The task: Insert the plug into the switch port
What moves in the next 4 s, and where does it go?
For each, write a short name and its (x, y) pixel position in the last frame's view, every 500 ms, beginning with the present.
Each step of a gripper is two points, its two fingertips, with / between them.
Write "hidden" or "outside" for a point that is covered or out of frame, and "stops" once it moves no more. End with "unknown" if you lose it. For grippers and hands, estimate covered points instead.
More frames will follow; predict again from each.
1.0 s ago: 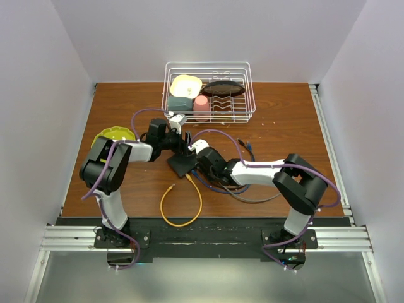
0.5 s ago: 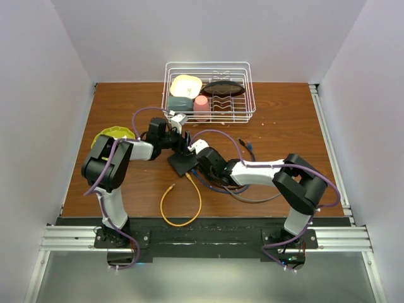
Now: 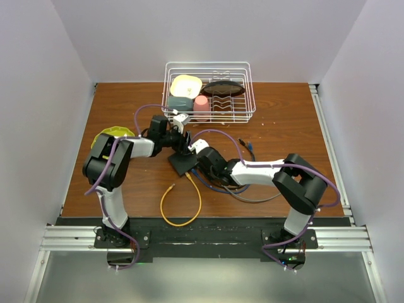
grey network cable: (242, 191) (241, 190) (241, 189) (241, 189) (242, 189) (236, 185) stops
robot's left gripper: (192, 147)/(198, 151) (193, 146)/(198, 151) (193, 145)/(198, 150) (190, 146)/(196, 151) (186, 144)/(197, 152) (175, 128)/(191, 137) (160, 117)/(180, 126) (158, 117)/(178, 124) (157, 119)/(177, 125)
robot's right gripper: (209, 169)/(209, 169) (208, 167)/(208, 167) (208, 166)/(208, 166) (208, 166)/(208, 166) (207, 167)/(213, 162) (200, 150)/(218, 140) (206, 148)/(227, 138) (210, 150)/(230, 140) (213, 150)/(234, 140)

